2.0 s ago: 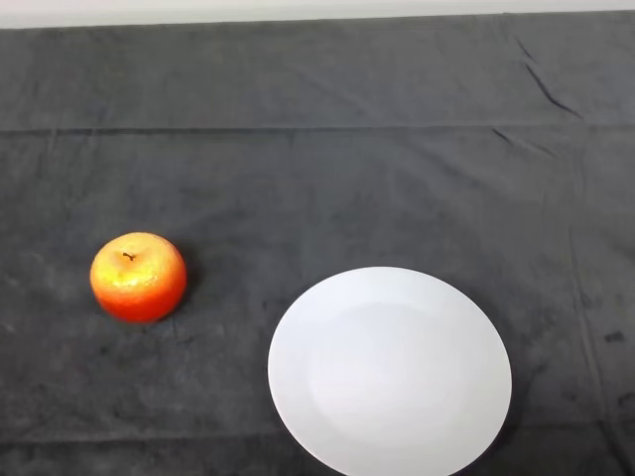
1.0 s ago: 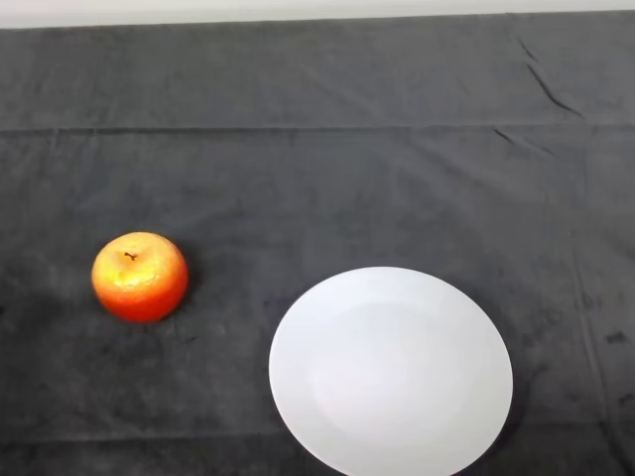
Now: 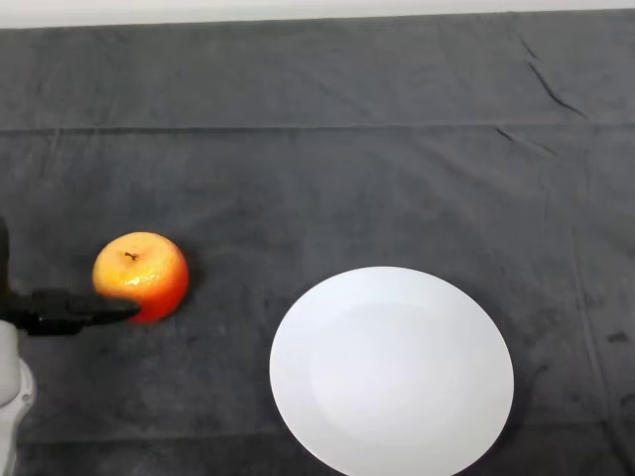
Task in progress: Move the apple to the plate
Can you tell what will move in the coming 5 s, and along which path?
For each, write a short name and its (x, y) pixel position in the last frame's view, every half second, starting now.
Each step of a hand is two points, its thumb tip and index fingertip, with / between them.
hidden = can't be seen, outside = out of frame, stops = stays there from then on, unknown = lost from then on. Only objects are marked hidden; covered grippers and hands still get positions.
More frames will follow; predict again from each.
red and yellow apple: (140, 277) (140, 277) (144, 273) (171, 268) (167, 259) (203, 220) (289, 215) (372, 231) (422, 289) (440, 296) (431, 304)
black robot hand: (138, 308)/(0, 139) (180, 302)/(38, 131) (226, 316)/(111, 138) (233, 299)/(192, 199) (229, 289)/(200, 204) (252, 259)/(238, 168) (337, 263)/(328, 166) (414, 286)/(422, 187) (456, 349)/(478, 253) (468, 360)/(501, 265) (446, 395)/(480, 207)

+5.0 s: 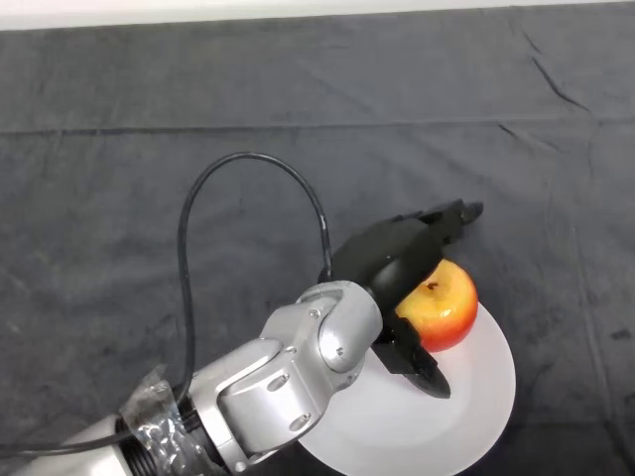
black robot hand: (446, 395)/(480, 207) (418, 347)/(443, 130) (301, 308)/(256, 86) (160, 265)/(0, 55) (37, 216)/(0, 50) outside outside outside outside outside outside

